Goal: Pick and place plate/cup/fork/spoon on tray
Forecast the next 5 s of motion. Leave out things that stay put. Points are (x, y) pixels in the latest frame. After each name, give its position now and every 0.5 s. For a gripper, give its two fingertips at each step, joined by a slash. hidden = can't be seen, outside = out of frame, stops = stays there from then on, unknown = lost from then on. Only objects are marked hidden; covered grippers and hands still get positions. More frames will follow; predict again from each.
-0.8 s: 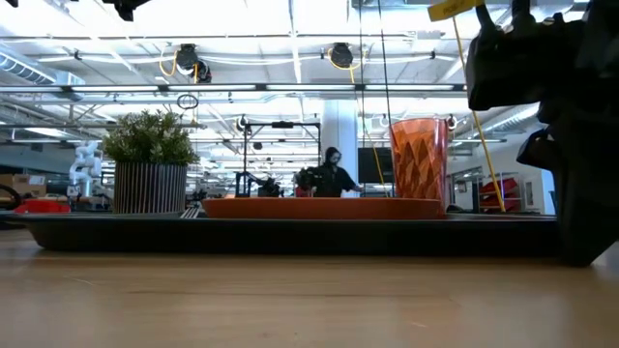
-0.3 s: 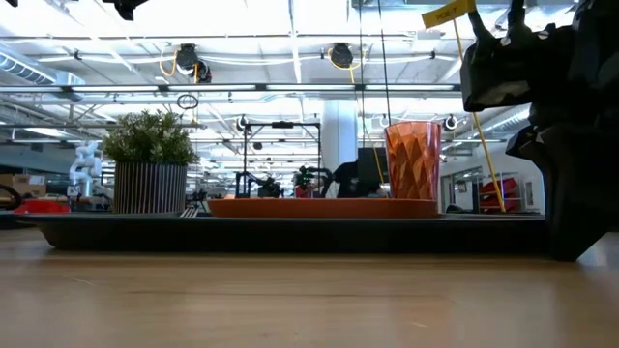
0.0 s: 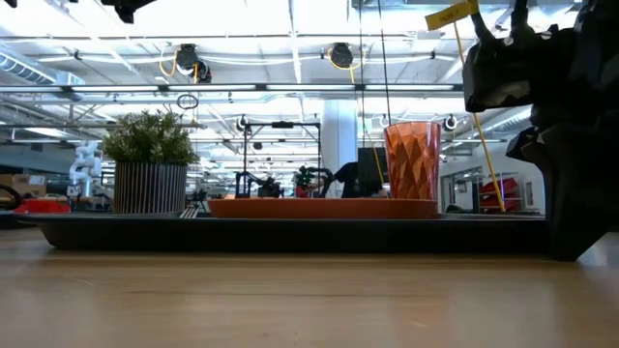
robot's left gripper: outside outside outside (131, 14)/(123, 4) (151, 54)/(146, 45) (158, 97)/(155, 90) (154, 95)/(149, 90) (156, 83)/(151, 78) stops
robot's right gripper: (565, 258)/(565, 258) (486, 47)/(486, 47) (512, 24)/(512, 24) (522, 76)/(522, 76) (514, 98)/(514, 98) (499, 109)/(499, 109) (506, 120)/(506, 120) (518, 125)/(518, 125) (502, 119)/(502, 119) (506, 115)/(506, 115) (497, 84)/(497, 84)

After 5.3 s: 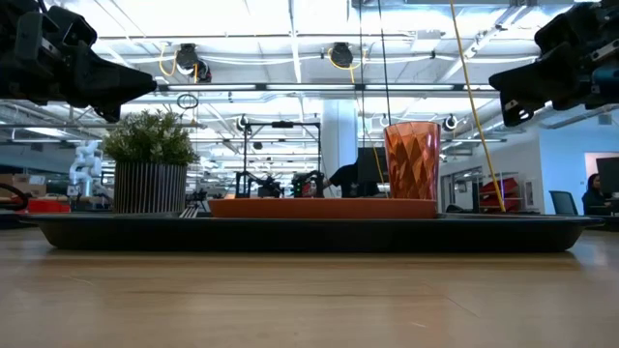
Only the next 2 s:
robot's right gripper: (495, 84)/(495, 84) (492, 69)/(492, 69) stops

